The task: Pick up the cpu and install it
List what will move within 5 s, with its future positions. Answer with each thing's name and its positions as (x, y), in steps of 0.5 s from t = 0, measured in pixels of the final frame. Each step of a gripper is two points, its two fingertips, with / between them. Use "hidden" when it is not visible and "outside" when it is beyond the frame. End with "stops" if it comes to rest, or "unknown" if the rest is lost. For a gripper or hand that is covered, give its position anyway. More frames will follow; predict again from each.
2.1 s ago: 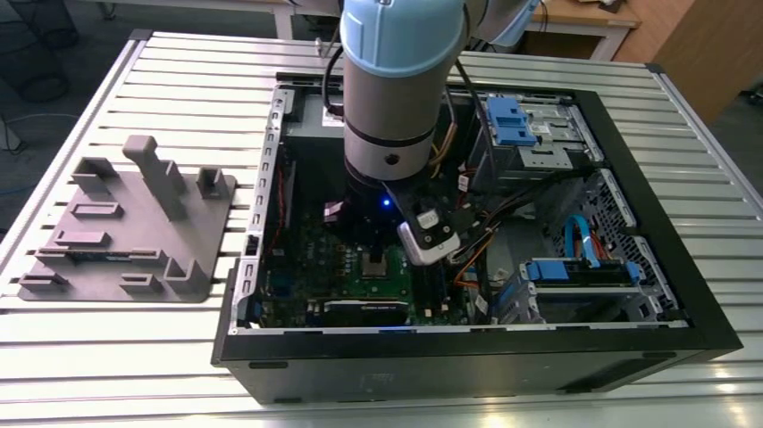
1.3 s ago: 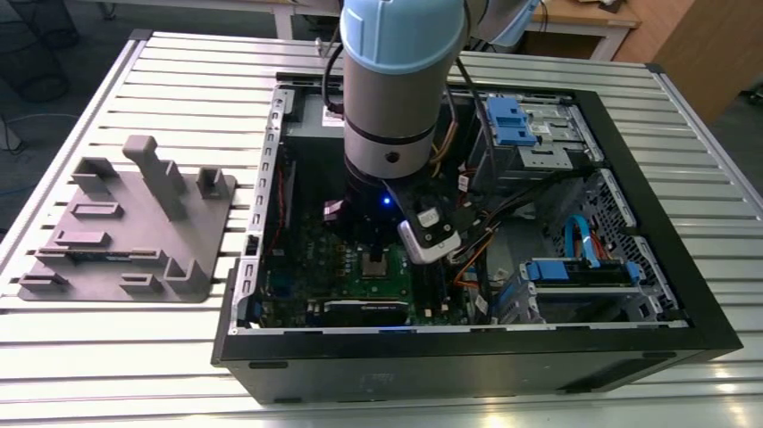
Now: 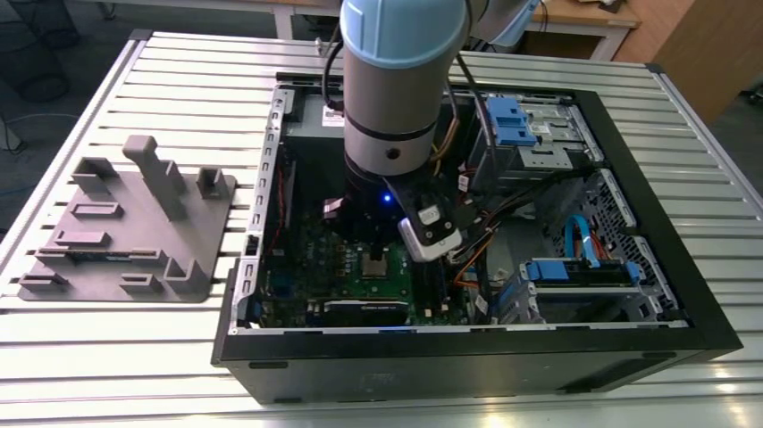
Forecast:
gripper: (382, 264)/(382, 264) (383, 264)/(383, 264) (388, 264)/(388, 264) (395, 263)/(395, 263) (399, 263)/(398, 263) (399, 263)/(398, 263) (399, 262)/(399, 262) (400, 261)/(399, 261) (403, 260)/(402, 260) stops

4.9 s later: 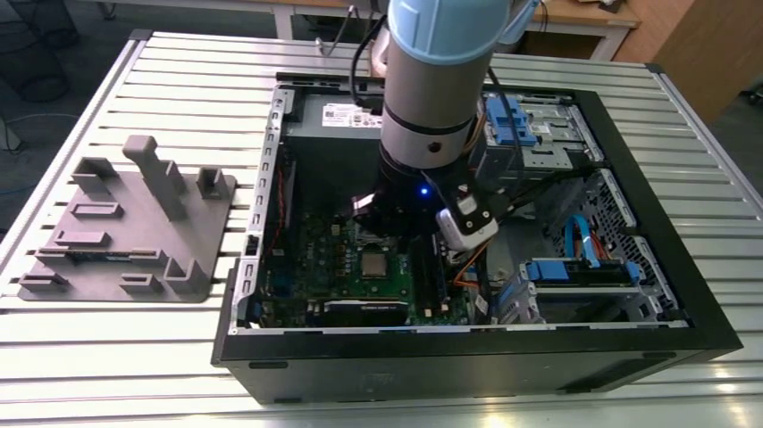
gripper: (407, 257)/(406, 257) (409, 255)/(408, 255) (410, 253)/(410, 253) (410, 253)/(410, 253) (410, 251)/(410, 251) (410, 247)/(410, 248) (412, 242)/(412, 242) (415, 241)/(415, 241) (416, 239)/(415, 239) stops

